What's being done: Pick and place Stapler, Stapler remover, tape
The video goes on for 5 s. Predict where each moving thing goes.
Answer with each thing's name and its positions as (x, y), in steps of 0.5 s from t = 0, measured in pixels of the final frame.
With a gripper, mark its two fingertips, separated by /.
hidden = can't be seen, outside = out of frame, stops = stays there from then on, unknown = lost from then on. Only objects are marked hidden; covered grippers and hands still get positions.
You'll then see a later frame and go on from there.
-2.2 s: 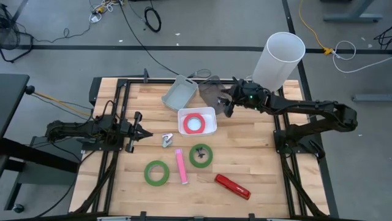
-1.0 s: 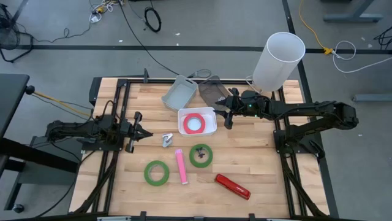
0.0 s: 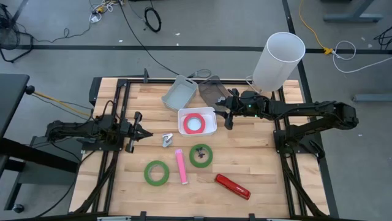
robot's right gripper: (214, 112)/(215, 105) (213, 112)/(215, 104) (213, 111)/(215, 104) (213, 112)/(215, 104) (212, 120)/(213, 112) (213, 130)/(213, 122) (214, 140)/(213, 132) (212, 143)/(211, 136) (212, 148)/(210, 141) (210, 158)/(208, 151) (205, 156)/(204, 149)

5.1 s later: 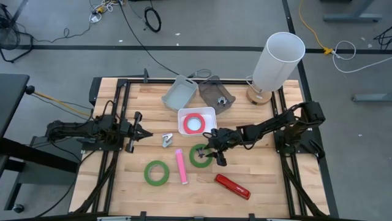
black binder clip: (200, 152) (200, 152) (200, 152) (200, 152) (200, 152) (200, 153) (200, 153) (199, 147) (201, 123) (209, 101) (217, 87)
robot's right gripper: (205, 157)/(204, 150) (204, 156)/(204, 150) (203, 158)/(203, 152) (203, 158)/(202, 152) (203, 157)/(203, 153) (203, 156)/(203, 154) (203, 157)/(203, 157) (202, 154)/(202, 154) (203, 130)/(203, 130) (211, 104)/(212, 104) (218, 90)/(218, 90)

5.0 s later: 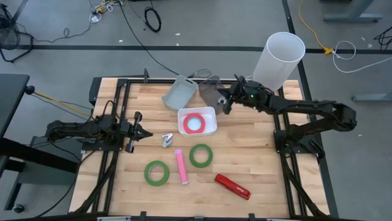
black binder clip: (217, 87) (216, 89) (215, 90) (213, 100) stops
robot's right gripper: (218, 90)/(218, 90) (218, 91)/(219, 91) (217, 94)/(217, 94) (215, 94)/(217, 92) (215, 93)/(219, 88) (215, 99)/(219, 92) (212, 109)/(213, 101) (215, 139)/(212, 128) (220, 161)/(215, 149) (221, 174)/(215, 163) (219, 173)/(212, 163)

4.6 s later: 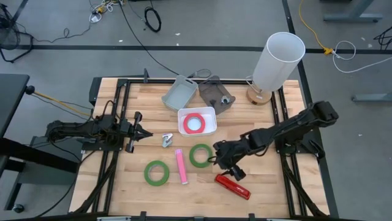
green tape roll: (201, 155) (201, 155) (201, 155) (201, 155) (201, 155) (202, 155) (204, 154) (203, 148) (199, 131) (196, 114) (194, 105)
robot's right gripper: (221, 175)/(215, 165) (216, 171)/(209, 162) (212, 171)/(205, 161) (210, 167)/(204, 158) (209, 166)/(203, 157) (209, 164)/(205, 158) (210, 164)/(208, 161) (209, 161)/(207, 158) (196, 136)/(195, 132) (193, 120)/(192, 117) (191, 118)/(191, 115)

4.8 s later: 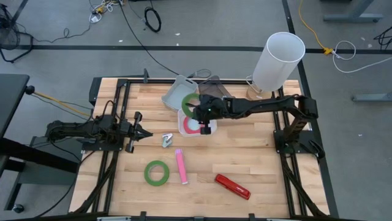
green tape roll: (194, 106) (194, 105) (194, 105) (192, 100) (191, 99) (195, 104) (196, 109) (195, 115) (194, 120) (196, 122) (196, 124)
robot's right gripper: (192, 118)/(192, 114) (192, 118)/(192, 114) (192, 116)/(192, 112) (190, 113)/(191, 110) (188, 109)/(188, 105) (195, 117)/(195, 114) (196, 117)/(196, 114) (194, 120)/(194, 117) (197, 131)/(196, 128) (199, 133)/(198, 130) (199, 135)/(197, 127)

